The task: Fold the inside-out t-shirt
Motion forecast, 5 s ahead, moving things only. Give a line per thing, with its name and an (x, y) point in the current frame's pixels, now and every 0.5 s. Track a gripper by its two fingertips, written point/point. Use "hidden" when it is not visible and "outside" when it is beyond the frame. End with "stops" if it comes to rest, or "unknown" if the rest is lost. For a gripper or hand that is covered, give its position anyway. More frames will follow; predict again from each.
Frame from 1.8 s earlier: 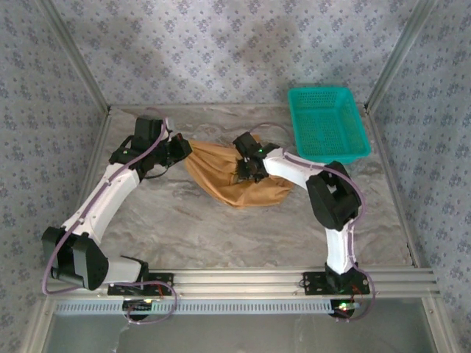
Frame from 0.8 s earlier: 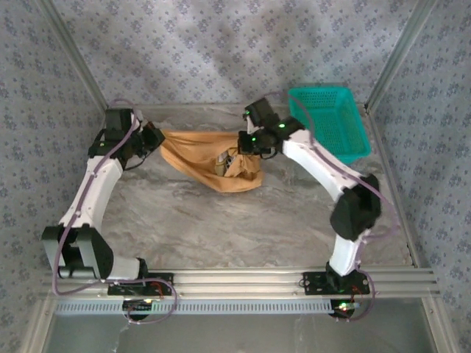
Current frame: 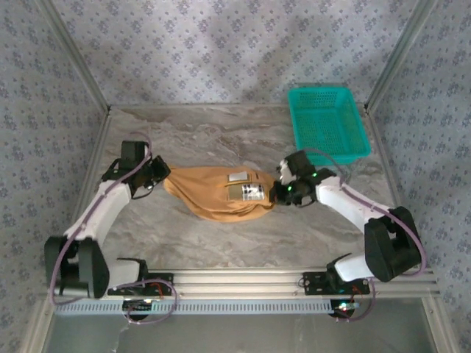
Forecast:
orange t-shirt: (224, 191) (226, 198) (235, 204) (232, 201) (229, 199) (234, 195) (242, 191) (250, 187) (250, 191) (249, 191) (253, 185)
robot's left gripper: (166, 171)/(166, 170) (189, 176)/(205, 173) (257, 190)/(266, 193) (246, 168)/(246, 168) (244, 187)/(258, 189) (257, 194)/(259, 194) (204, 127)/(204, 127) (196, 176)/(196, 176) (212, 193)/(212, 193) (211, 186)/(211, 186) (200, 183)/(200, 183)
robot's right gripper: (270, 199)/(270, 199) (267, 208)/(285, 210) (295, 199)/(311, 209) (271, 206)/(275, 208) (271, 177)/(271, 177) (274, 177)/(274, 177) (286, 169)/(286, 169) (307, 178)/(307, 178) (266, 184)/(279, 184) (252, 192)/(255, 191) (262, 163)/(262, 163)

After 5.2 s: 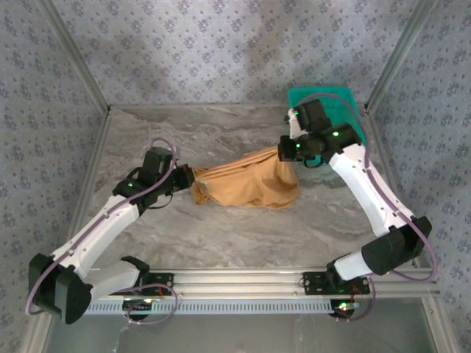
orange t-shirt: (250, 182) (240, 186) (240, 186) (238, 188) (238, 191) (238, 192) (238, 191) stops
robot's left gripper: (191, 175)/(191, 175) (206, 177)/(206, 177) (203, 179)/(203, 179) (193, 182)/(201, 180) (230, 189)/(243, 195) (250, 194)/(260, 201) (247, 185)/(247, 185) (235, 166)/(235, 166) (235, 166)/(235, 166) (213, 155)/(213, 155) (200, 158)/(200, 158)
robot's right gripper: (281, 153)/(281, 153) (269, 179)/(282, 181) (258, 178)/(268, 180) (255, 191)/(255, 191) (265, 192)/(277, 193) (285, 190)/(296, 195) (275, 197)/(285, 200) (261, 196)/(265, 197) (238, 183)/(250, 187) (241, 174)/(242, 174) (256, 170)/(256, 170)

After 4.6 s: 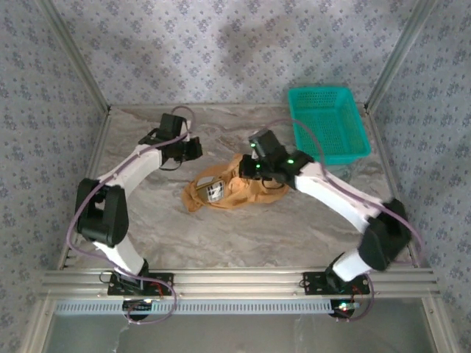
robot's left gripper: (201, 152)/(201, 152) (203, 161)/(207, 160) (241, 177)/(250, 178) (255, 185)/(267, 189) (254, 186)/(254, 186) (232, 169)/(233, 169) (225, 181)/(233, 181) (241, 174)/(250, 173) (240, 175)/(240, 175) (225, 208)/(225, 208) (230, 207)/(230, 207)
robot's right gripper: (242, 169)/(242, 169) (255, 177)/(259, 178) (280, 176)/(292, 183) (286, 181)/(296, 188) (268, 187)/(279, 193) (275, 186)/(275, 186) (276, 187)/(277, 187) (270, 179)/(279, 182) (254, 185)/(260, 189) (264, 189)/(264, 189) (254, 193)/(265, 195)

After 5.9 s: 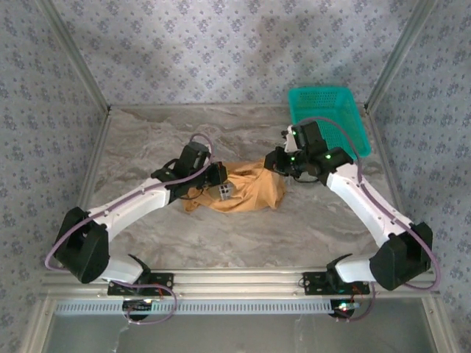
robot's left gripper: (225, 173)/(225, 173) (231, 182)/(231, 182) (229, 185)/(229, 185) (227, 180)/(227, 180) (236, 187)/(241, 186) (258, 194)/(269, 193) (257, 200)/(257, 200) (250, 213)/(250, 213) (250, 213)/(250, 213) (253, 209)/(253, 209) (253, 209)/(253, 209)
robot's right gripper: (265, 165)/(267, 166) (253, 184)/(259, 185) (238, 183)/(238, 183) (260, 171)/(260, 172) (264, 203)/(274, 204) (298, 208)/(301, 210) (271, 201)/(283, 204) (274, 196)/(274, 196) (289, 216)/(294, 218) (279, 211)/(287, 213) (279, 201)/(279, 201)

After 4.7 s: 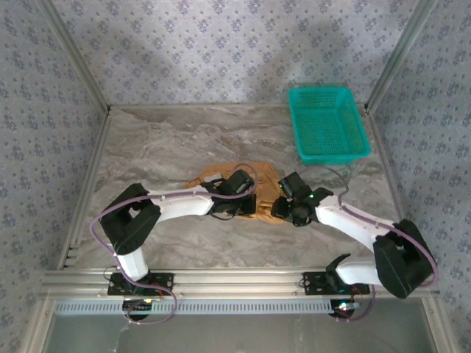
orange t-shirt: (239, 190) (238, 189) (241, 190) (244, 190) (245, 189) (237, 162) (235, 154) (241, 170) (240, 166) (238, 155) (240, 174)
robot's left gripper: (253, 209)/(253, 209) (252, 204)/(252, 204) (252, 192)/(257, 192) (185, 193)/(197, 189) (181, 209)/(191, 205) (162, 160)/(162, 160) (126, 118)/(126, 118) (135, 109)/(135, 109) (129, 126)/(129, 126) (132, 118)/(132, 118) (153, 128)/(166, 123)
robot's right gripper: (276, 212)/(287, 216) (278, 192)/(278, 192) (297, 195)/(297, 195) (311, 181)/(311, 181) (310, 180)/(310, 181) (327, 145)/(327, 145) (343, 111)/(343, 111) (342, 110)/(342, 110) (344, 127)/(344, 127) (349, 124)/(349, 124) (287, 110)/(293, 115)

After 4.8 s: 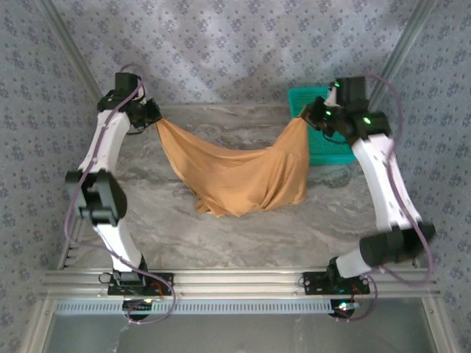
orange t-shirt: (240, 174) (240, 176) (240, 176) (239, 173) (229, 170) (221, 164) (224, 175) (224, 184) stops
robot's left gripper: (155, 118)/(157, 117) (180, 176)/(188, 175) (208, 219)/(219, 218) (215, 207)/(215, 207) (187, 170)/(187, 170) (149, 137)/(149, 137) (164, 142)/(168, 140) (223, 177)/(239, 179) (246, 200)/(258, 202) (252, 191)/(252, 191) (232, 182)/(232, 182)
robot's right gripper: (305, 115)/(305, 115) (287, 132)/(298, 138) (292, 193)/(303, 198) (283, 200)/(295, 206) (282, 178)/(282, 178) (313, 155)/(313, 155) (301, 152)/(301, 152) (293, 170)/(306, 175) (289, 199)/(298, 202) (263, 195)/(270, 197) (281, 190)/(281, 190)

